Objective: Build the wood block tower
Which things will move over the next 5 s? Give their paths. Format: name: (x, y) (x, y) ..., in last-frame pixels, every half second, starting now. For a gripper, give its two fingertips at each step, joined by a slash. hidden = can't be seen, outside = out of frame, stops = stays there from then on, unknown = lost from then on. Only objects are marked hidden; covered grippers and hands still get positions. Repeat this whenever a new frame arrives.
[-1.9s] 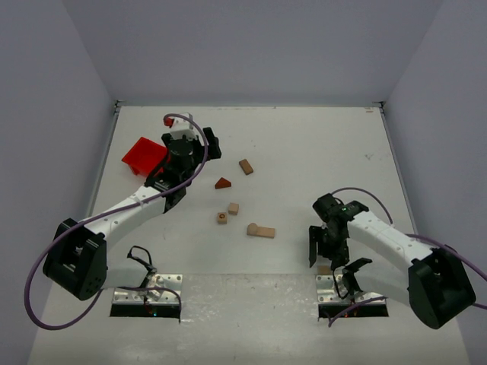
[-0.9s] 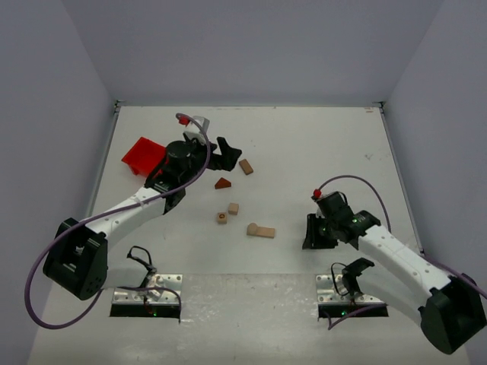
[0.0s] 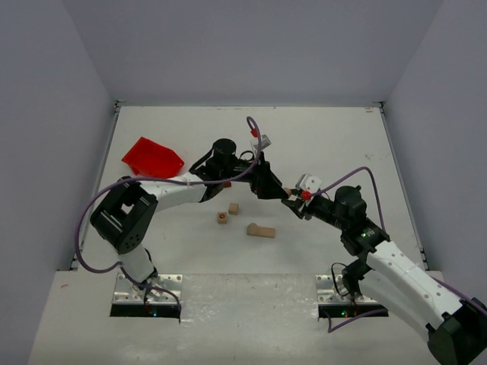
light wooden cylinder: (288, 193) (288, 189) (284, 187) (276, 188) (270, 189) (273, 193) (282, 200) hidden hidden (269, 228) (269, 230)
robot's left gripper: (284, 185)/(288, 197) (288, 190)/(289, 194) (285, 186)/(285, 192) (277, 186)/(276, 193) (275, 189)/(274, 197) (276, 188)/(275, 195) (273, 174)/(273, 204) (213, 143)/(234, 152) (200, 147)/(222, 149) stops
robot's right gripper: (281, 199)/(286, 193) (282, 195)/(286, 189) (278, 202)/(298, 184) (277, 199)/(297, 192) (270, 192)/(285, 190) (269, 189)/(275, 189) (279, 192)/(284, 191) (274, 221)/(279, 218) (266, 222)/(270, 217) (266, 227)/(270, 222) (268, 232)/(271, 226)

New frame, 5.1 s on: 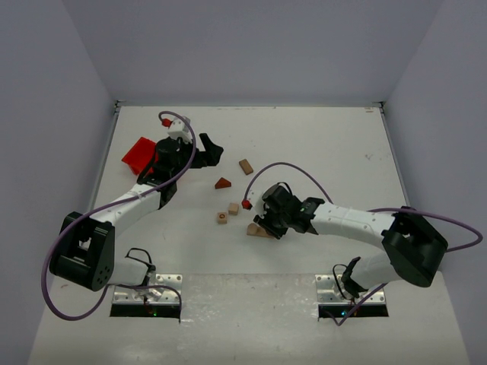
robot's left gripper: (200, 148)/(222, 149) (201, 148)/(222, 150) (201, 148)/(223, 150) (202, 148)/(224, 150) (202, 149)/(224, 150) (202, 148)/(224, 150) (203, 148)/(225, 151) (203, 149)/(225, 151) (205, 149)/(226, 152) (198, 148)/(220, 149) (182, 145)/(206, 142)
robot's right gripper: (268, 232)/(271, 227) (267, 232)/(270, 227) (266, 232)/(269, 226) (266, 232)/(269, 227) (267, 234)/(271, 228) (266, 234)/(271, 227) (265, 232)/(269, 226) (263, 234)/(270, 225) (261, 234)/(271, 219) (253, 184)/(275, 169) (235, 163)/(255, 151)

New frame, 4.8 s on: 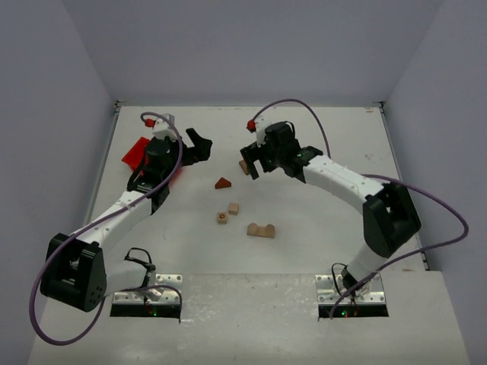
brown rectangular block: (246, 167) (246, 167) (244, 166) (249, 174) (261, 195) (265, 215) (262, 224) stops
robot's left gripper: (186, 144)/(210, 142) (181, 146)/(205, 143) (180, 147)/(204, 144) (180, 146)/(204, 143) (170, 147)/(195, 142) (173, 154)/(197, 149) stops
robot's right gripper: (247, 168)/(269, 156) (237, 171)/(254, 162) (242, 168)/(246, 166) (245, 165)/(248, 161) (272, 211)/(273, 206) (266, 221)/(266, 215) (264, 228)/(264, 223) stops

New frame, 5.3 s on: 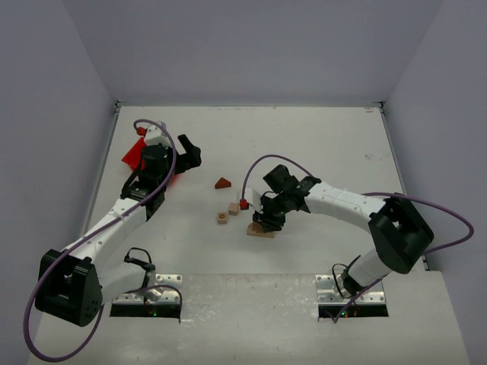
plain wooden cube: (234, 208) (234, 208) (234, 208) (234, 208) (234, 208) hidden (234, 198) (248, 201) (262, 211) (264, 223) (263, 224)
robot's left gripper: (173, 154)/(198, 149) (174, 154)/(199, 150) (176, 154)/(201, 151) (181, 144)/(205, 140) (173, 145)/(197, 139) (171, 148)/(195, 142) (171, 148)/(195, 142) (171, 153)/(194, 146) stops
robot's right gripper: (263, 232)/(263, 225) (263, 235)/(264, 222) (261, 239)/(263, 215) (236, 209)/(238, 184) (230, 210)/(235, 189) (231, 218)/(236, 198) (233, 209)/(235, 203) (244, 195)/(245, 188) (262, 220)/(262, 213) (261, 228)/(261, 222) (262, 229)/(262, 223)

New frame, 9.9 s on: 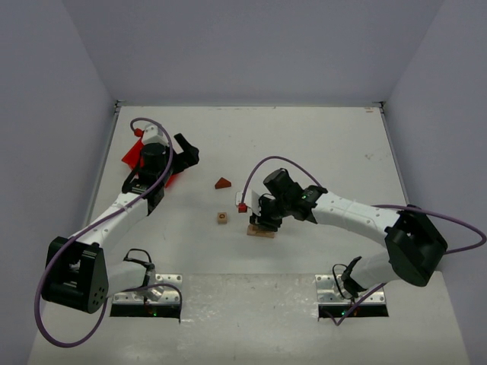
wooden cube with ring mark: (222, 217) (222, 217) (222, 217) (222, 217) (222, 217) (222, 217) (222, 217) (222, 217) (222, 217) hidden (265, 216)
robot's left gripper: (173, 157)/(196, 150) (173, 157)/(196, 150) (173, 157)/(196, 150) (174, 157)/(197, 151) (171, 143)/(195, 137) (165, 147)/(190, 140) (165, 151)/(189, 144) stops
robot's right gripper: (257, 229)/(258, 220) (257, 229)/(258, 220) (257, 229)/(259, 217) (253, 231)/(257, 206) (226, 207)/(230, 180) (211, 209)/(214, 184) (223, 226)/(226, 203) (218, 224)/(220, 206) (218, 218)/(218, 212) (228, 177)/(228, 170) (256, 202)/(256, 195)

